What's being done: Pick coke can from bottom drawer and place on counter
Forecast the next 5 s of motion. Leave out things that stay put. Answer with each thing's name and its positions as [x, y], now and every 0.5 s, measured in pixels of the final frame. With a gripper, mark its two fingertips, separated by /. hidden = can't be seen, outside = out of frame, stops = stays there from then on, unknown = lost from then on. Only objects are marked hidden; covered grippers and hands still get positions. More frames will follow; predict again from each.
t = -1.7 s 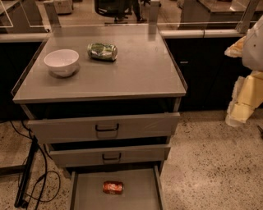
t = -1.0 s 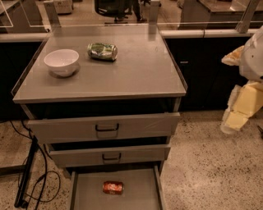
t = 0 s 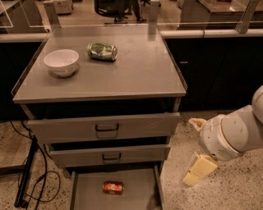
robot gripper: [189, 121]/[185, 184] [179, 129]/[174, 191] [169, 138]/[162, 198] [160, 145]/[151, 201] [150, 147]/[139, 197] [150, 149]/[138, 198] [151, 154]/[138, 200] [150, 160]/[138, 202] [145, 165]/[134, 205] [138, 176]/[129, 208] [135, 178]/[127, 208]

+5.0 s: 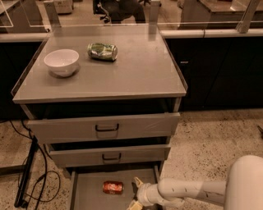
red coke can: [113, 187] [113, 187] [113, 187] [113, 187] [113, 187] [113, 186] [112, 185] [112, 186] [113, 189] [116, 190] [120, 183]
robot gripper: [135, 178]/[127, 208] [130, 178]/[120, 208] [125, 174]/[114, 206] [123, 170]/[113, 201] [121, 171]/[112, 197] [119, 174]/[112, 193] [117, 177]/[113, 190] [117, 178]/[112, 191] [117, 181]/[113, 194] [120, 181]/[116, 195] [123, 175]/[120, 188]

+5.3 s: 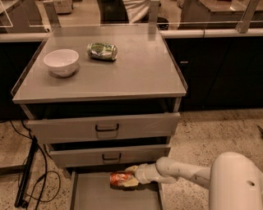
red coke can: [122, 179] [124, 177] [125, 177] [124, 179] [120, 185] [122, 196] hidden hidden [134, 208] [133, 199] [131, 189]
robot gripper: [125, 170]/[122, 185] [127, 167]/[126, 182] [128, 167]/[128, 181] [127, 168]/[127, 183] [123, 174]/[122, 190] [129, 192]/[128, 205] [140, 208]/[138, 208] outside [140, 205]/[137, 208] [139, 191]/[135, 204] [138, 178]/[133, 199]

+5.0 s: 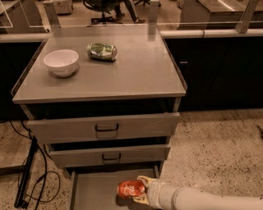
red coke can: [131, 189] [134, 182] [138, 165] [142, 152] [143, 142] [142, 133] [142, 125] [140, 125] [137, 121] [136, 115] [134, 109]
robot gripper: [138, 178]/[133, 199] [140, 170]/[136, 192] [145, 153]/[141, 176] [148, 139]/[144, 162] [150, 129]/[145, 152] [150, 121]/[145, 144] [150, 112]/[145, 136] [149, 112]/[143, 136] [146, 108]/[139, 133] [144, 102]/[136, 128] [142, 95]/[134, 120]

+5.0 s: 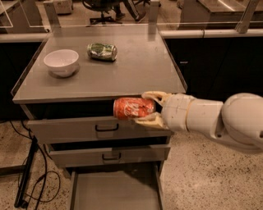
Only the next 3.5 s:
red coke can: [134, 109] [135, 83] [130, 72] [124, 70] [124, 74] stops
robot gripper: [142, 95]/[134, 120] [142, 70]/[136, 93] [137, 59]/[130, 79] [131, 58]/[125, 77] [131, 63]/[124, 80] [131, 64]/[124, 82] [131, 64]/[124, 81] [133, 62]/[125, 81]

